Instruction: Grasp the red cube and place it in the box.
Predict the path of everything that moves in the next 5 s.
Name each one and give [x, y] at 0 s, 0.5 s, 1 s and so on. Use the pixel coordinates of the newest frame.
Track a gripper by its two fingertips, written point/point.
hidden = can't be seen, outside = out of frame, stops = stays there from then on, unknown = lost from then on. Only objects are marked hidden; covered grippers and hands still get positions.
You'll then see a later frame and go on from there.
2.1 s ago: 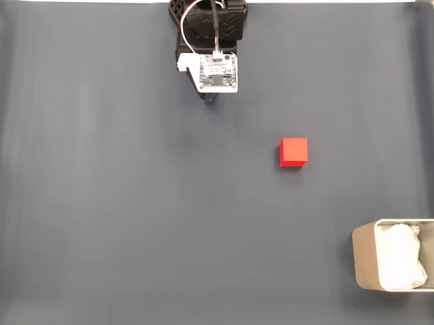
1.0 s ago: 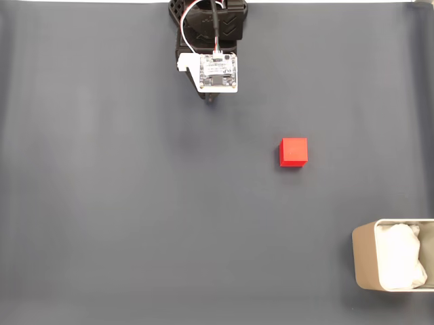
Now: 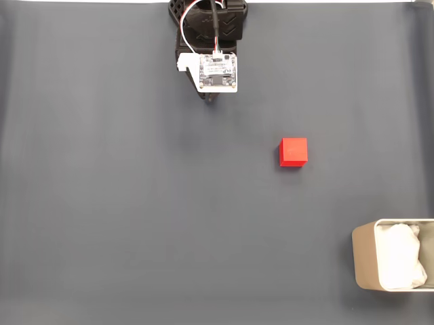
black robot gripper: [203, 98]/[210, 101] [203, 98]/[210, 101] [205, 117]/[212, 120] [205, 131]/[213, 133] [222, 124]/[231, 125] [252, 114]/[261, 113] [276, 113]/[293, 107] [281, 124]/[317, 108] [278, 135]/[319, 117] [275, 146]/[321, 126] [274, 152]/[321, 132]

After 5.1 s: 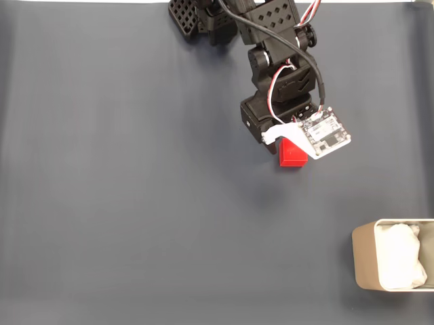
red cube: [294, 152] [294, 152] [298, 152] [304, 152] [308, 152] [311, 151] [313, 150] [316, 149] [316, 149] [321, 146] [344, 169]
black robot gripper: [274, 153]/[321, 133] [277, 156]/[323, 136] [284, 157]/[330, 135] [291, 158]/[336, 134] [296, 162]/[337, 138] [300, 162]/[335, 140] [303, 161]/[332, 142] [306, 160]/[329, 144] [306, 160]/[329, 143] [311, 158]/[335, 139] [333, 182]/[361, 161]

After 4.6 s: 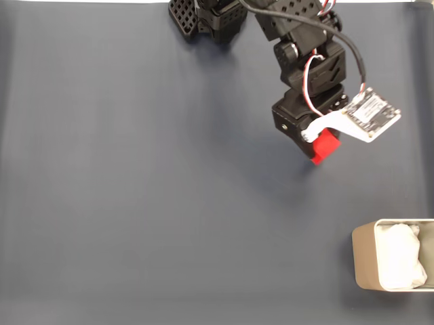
red cube: [323, 145] [349, 175] [372, 204] [390, 228] [408, 238] [417, 242] [421, 248] [420, 250] [418, 248] stops
black robot gripper: [313, 158]/[336, 138] [338, 188]/[367, 166] [360, 217]/[392, 192] [379, 243]/[410, 216] [398, 254]/[427, 227] [408, 259]/[433, 232] [412, 265]/[433, 238] [411, 266]/[433, 240] [408, 264]/[433, 239] stops

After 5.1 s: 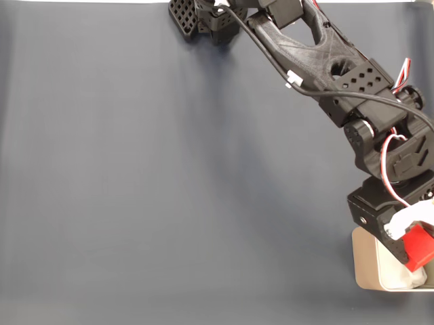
red cube: [416, 248] [397, 249] [390, 249] stops
black robot gripper: [406, 263]/[433, 240] [407, 264]/[433, 234] [409, 263]/[433, 231] [409, 255]/[426, 240] [349, 246]/[360, 243] [273, 215]/[284, 214] [232, 172]/[242, 172] [221, 145]/[229, 145] [210, 132]/[218, 133] [205, 100]/[212, 103] [207, 99]/[213, 101]

